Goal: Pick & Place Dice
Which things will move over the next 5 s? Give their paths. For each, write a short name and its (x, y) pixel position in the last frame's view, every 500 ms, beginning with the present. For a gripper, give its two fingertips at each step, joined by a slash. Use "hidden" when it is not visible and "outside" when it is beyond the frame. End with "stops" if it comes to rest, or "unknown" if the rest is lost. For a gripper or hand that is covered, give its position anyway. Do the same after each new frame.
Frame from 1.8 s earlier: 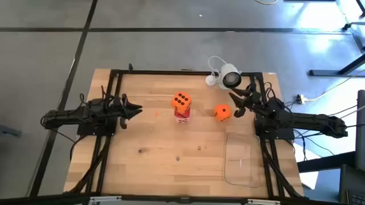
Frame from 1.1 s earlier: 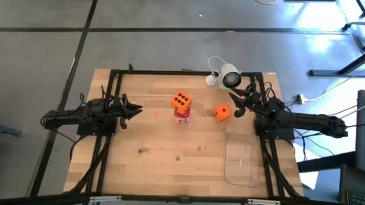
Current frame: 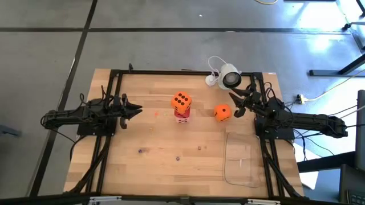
robot's left gripper: (144, 107)/(144, 110) (144, 107)/(144, 110) (144, 107)/(144, 110) (143, 107)/(144, 109) (143, 104)/(143, 107) (143, 101)/(144, 103) (146, 90)/(148, 94) (159, 89)/(160, 94) (163, 92)/(164, 98) (165, 96)/(165, 102) (169, 98)/(169, 106)
robot's right gripper: (229, 93)/(231, 89) (229, 93)/(231, 88) (229, 93)/(231, 89) (230, 92)/(230, 89) (230, 92)/(230, 90) (222, 93)/(223, 88) (203, 92)/(205, 88) (197, 95)/(198, 90) (197, 101)/(198, 94) (196, 104)/(197, 98) (195, 104)/(196, 98)

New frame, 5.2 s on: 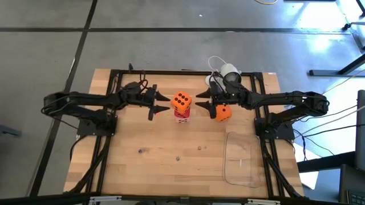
large orange die: (181, 102) (181, 102) (179, 102) (179, 101) (180, 102) (180, 104) (180, 108) (182, 116) (192, 120) (217, 131) (233, 140)
robot's left gripper: (171, 99)/(170, 106) (173, 98)/(172, 105) (173, 98)/(172, 105) (173, 96)/(173, 104) (174, 100)/(173, 107) (174, 103)/(173, 106) (173, 106)/(173, 108) (174, 112)/(173, 114) (184, 116)/(183, 118) (211, 126)/(211, 129) (227, 133)/(226, 136)
robot's right gripper: (195, 103)/(196, 97) (194, 103)/(195, 97) (190, 104)/(190, 98) (187, 103)/(187, 96) (186, 105)/(187, 99) (187, 111)/(187, 104) (192, 111)/(191, 104) (199, 101)/(198, 95) (210, 82)/(210, 75) (213, 86)/(212, 79) (224, 91)/(220, 83)

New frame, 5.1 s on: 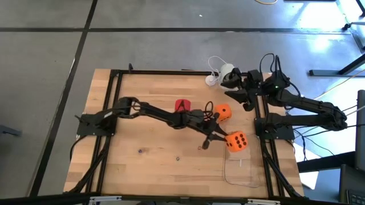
large orange die: (236, 141) (238, 140) (242, 146) stops
robot's left gripper: (229, 135)/(228, 137) (230, 134)/(229, 138) (230, 133)/(229, 139) (230, 132)/(229, 138) (225, 132)/(223, 138) (218, 128)/(216, 134) (198, 120)/(196, 126) (179, 113)/(179, 118) (173, 111)/(173, 116) stops
robot's right gripper: (225, 93)/(221, 85) (224, 96)/(220, 88) (224, 96)/(220, 89) (222, 98)/(219, 90) (220, 101)/(216, 93) (219, 103)/(215, 95) (217, 100)/(214, 92) (207, 98)/(206, 91) (199, 106)/(198, 99) (197, 111)/(196, 104) (197, 111)/(196, 104)

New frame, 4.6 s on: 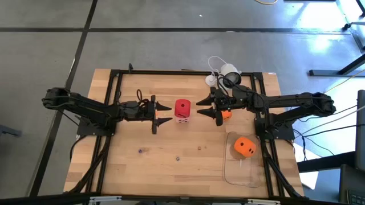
robot's right gripper: (197, 111)/(196, 104) (197, 112)/(196, 105) (198, 119)/(197, 112) (196, 111)/(197, 105) (193, 107)/(197, 101) (195, 102)/(200, 96) (196, 101)/(201, 96) (196, 101)/(201, 96) (197, 99)/(202, 94) (195, 96)/(201, 91) (192, 98)/(196, 94)

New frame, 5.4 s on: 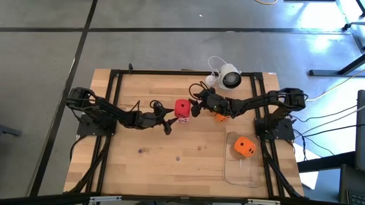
robot's left gripper: (175, 109)/(179, 116) (180, 108)/(184, 115) (181, 109)/(185, 116) (179, 111)/(183, 119) (179, 112)/(182, 120) (178, 113)/(182, 121) (179, 116)/(182, 124) (179, 117)/(182, 126) (175, 117)/(178, 125) (173, 122)/(175, 131) (170, 103)/(171, 112)
robot's right gripper: (189, 99)/(193, 95) (186, 98)/(191, 94) (185, 100)/(189, 95) (186, 101)/(190, 96) (186, 102)/(190, 97) (186, 102)/(191, 97) (186, 103)/(191, 97) (186, 103)/(191, 97) (187, 101)/(192, 95) (194, 99)/(199, 93) (204, 99)/(208, 93)

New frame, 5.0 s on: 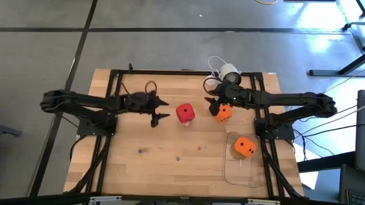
robot's left gripper: (170, 103)/(171, 112) (169, 96)/(167, 105) (170, 98)/(167, 106) (168, 94)/(167, 103) (168, 94)/(167, 103) (169, 97)/(167, 105) (172, 100)/(169, 109) (178, 105)/(175, 113) (185, 110)/(181, 118) (185, 112)/(183, 117) (181, 108)/(180, 110)
robot's right gripper: (204, 99)/(208, 93) (204, 112)/(206, 106) (199, 120)/(202, 115) (196, 124)/(199, 118) (193, 119)/(197, 113) (192, 118)/(196, 112) (192, 118)/(195, 112) (192, 118)/(195, 112) (192, 119)/(195, 113) (192, 119)/(195, 114) (192, 122)/(195, 116)

